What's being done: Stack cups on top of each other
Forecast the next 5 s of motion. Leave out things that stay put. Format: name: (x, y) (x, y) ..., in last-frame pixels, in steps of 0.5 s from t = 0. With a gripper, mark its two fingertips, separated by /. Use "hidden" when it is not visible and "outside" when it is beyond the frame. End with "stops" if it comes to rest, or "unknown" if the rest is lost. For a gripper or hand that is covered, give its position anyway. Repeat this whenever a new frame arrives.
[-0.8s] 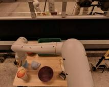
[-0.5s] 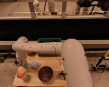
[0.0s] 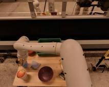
small dark cup: (19, 62) (19, 61) (20, 61) (20, 60) (21, 60) (21, 60) (21, 60) (21, 60) (22, 60) (23, 61) (24, 63)
robot's right gripper: (23, 61)/(22, 61) (24, 61)/(23, 61) (24, 61)/(23, 61) (24, 60)/(23, 60) (25, 60)/(25, 60) (25, 60)/(25, 60) (25, 60)/(25, 60) (26, 60)/(24, 60) (30, 59)/(20, 61) (31, 59)/(18, 61) (32, 58)/(19, 60)

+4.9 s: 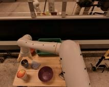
small dark cup: (24, 63) (24, 63) (24, 63) (24, 63) (24, 63) (24, 63) (24, 63) (24, 63) (24, 63) (24, 63) (20, 63)
blue cup: (25, 64) (25, 64) (25, 64) (25, 64) (25, 64) (25, 64) (25, 64) (25, 64) (25, 64) (24, 64) (21, 65)

